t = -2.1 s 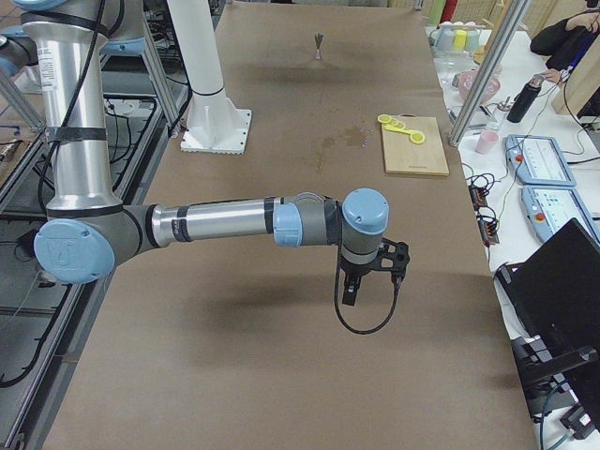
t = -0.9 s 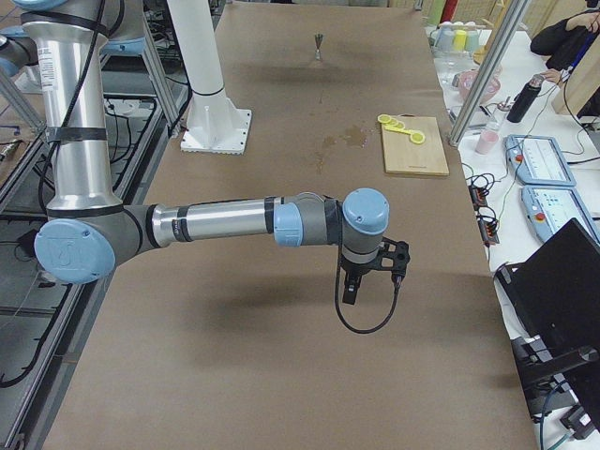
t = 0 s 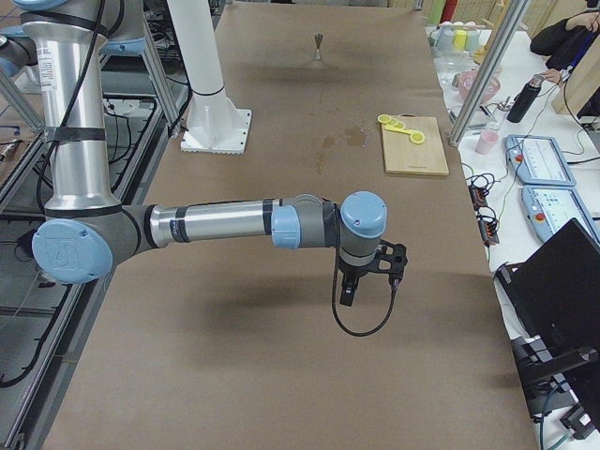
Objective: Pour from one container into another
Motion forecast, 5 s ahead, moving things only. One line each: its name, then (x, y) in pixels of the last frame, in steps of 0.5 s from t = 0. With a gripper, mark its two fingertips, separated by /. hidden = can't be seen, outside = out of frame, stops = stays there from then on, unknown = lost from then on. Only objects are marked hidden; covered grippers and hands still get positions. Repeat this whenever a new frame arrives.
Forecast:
robot's right gripper: (354, 267)/(347, 299) (354, 267)/(347, 299) (354, 267)/(347, 299) (354, 265)/(347, 297) (354, 263)/(347, 296) (354, 261)/(347, 293) (353, 261)/(347, 293) (355, 260)/(350, 293) (353, 262)/(351, 295) (345, 250)/(353, 281) (341, 234)/(353, 262)

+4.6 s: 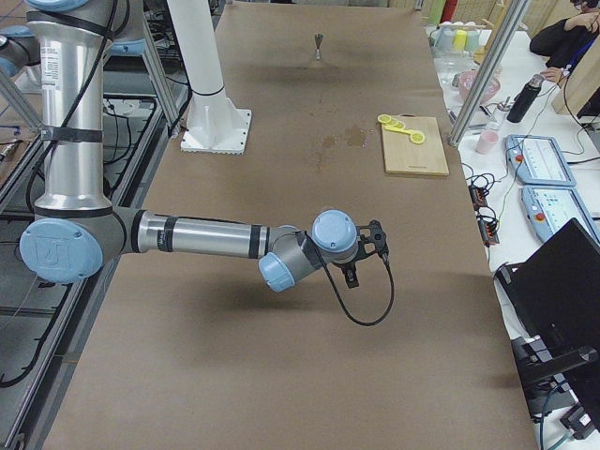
robot's left gripper: outside outside outside outside outside outside outside outside outside outside outside/(321, 5)
robot's right gripper: (344, 247)/(353, 278) (340, 231)/(353, 259) (328, 221)/(348, 242) (322, 225)/(347, 238) (329, 228)/(356, 235) (329, 223)/(355, 228) (324, 221)/(350, 226) (323, 219)/(348, 223) (319, 215)/(344, 218) (318, 215)/(341, 217) (317, 216)/(338, 218)

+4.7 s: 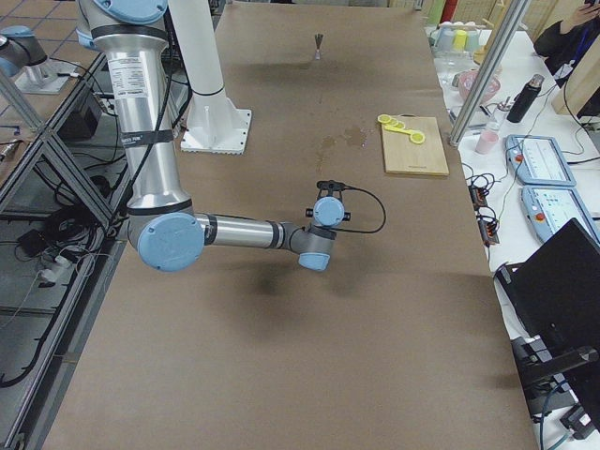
robot's left gripper: outside (323, 7)/(314, 13) (312, 13)/(303, 19) (314, 14)/(306, 22) (315, 21)/(307, 27) (317, 21)/(310, 29) (320, 23)/(314, 33) (319, 27)/(314, 36) (316, 35)/(311, 44) (315, 40)/(310, 48) (319, 41)/(315, 50)
robot's right gripper: (317, 215)/(340, 217) (317, 217)/(337, 219) (321, 219)/(334, 220) (325, 220)/(338, 222) (344, 218)/(358, 219) (356, 201)/(370, 202) (351, 186)/(366, 187) (347, 177)/(361, 179) (344, 181)/(359, 183) stops

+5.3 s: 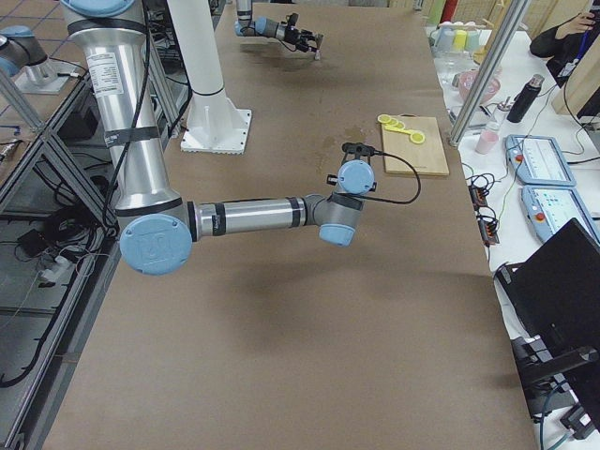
metal jigger: (319, 47) (319, 47) (319, 47) (321, 47) (323, 47) (339, 61) (355, 76) hidden hidden hidden (357, 88)
small clear glass cup: hidden hidden hidden hidden hidden hidden hidden (357, 145) (364, 133) (374, 111) (374, 92)
robot's left gripper: (322, 42)/(319, 51) (325, 43)/(324, 52) (326, 49)/(326, 51) (327, 47)/(327, 49) (333, 50)/(332, 53) (356, 62)/(355, 65) (365, 78)/(364, 81) (369, 85)/(367, 88) stops
robot's right gripper: (343, 184)/(358, 186) (342, 185)/(357, 188) (341, 186)/(356, 189) (342, 185)/(356, 188) (352, 175)/(366, 177) (357, 161)/(372, 165) (356, 154)/(370, 158) (351, 150)/(365, 153) (355, 134)/(369, 136) (369, 112)/(383, 115) (367, 94)/(381, 96)

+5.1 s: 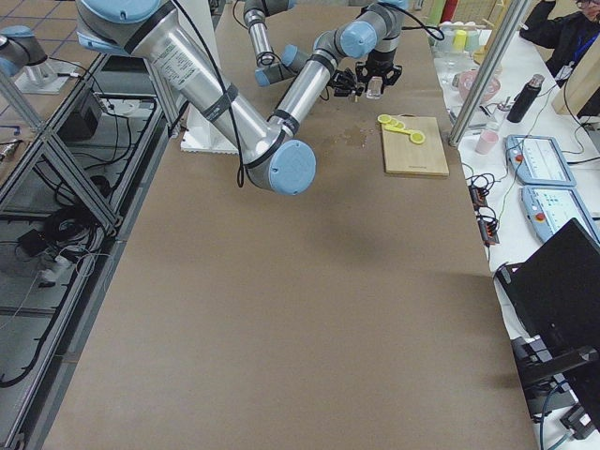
small clear glass cup: (374, 87) (370, 84) (370, 81) (372, 79) (369, 77) (362, 74) (354, 73) (351, 73) (354, 75) stops
robot's right gripper: (366, 92)/(380, 93) (360, 90)/(373, 91) (366, 87)/(378, 88) (366, 86)/(378, 87) (362, 83)/(374, 84) (356, 80)/(368, 81) (346, 77)/(358, 80) (341, 80)/(354, 83) (344, 83)/(356, 86) (350, 81)/(362, 83) (352, 81)/(364, 84)

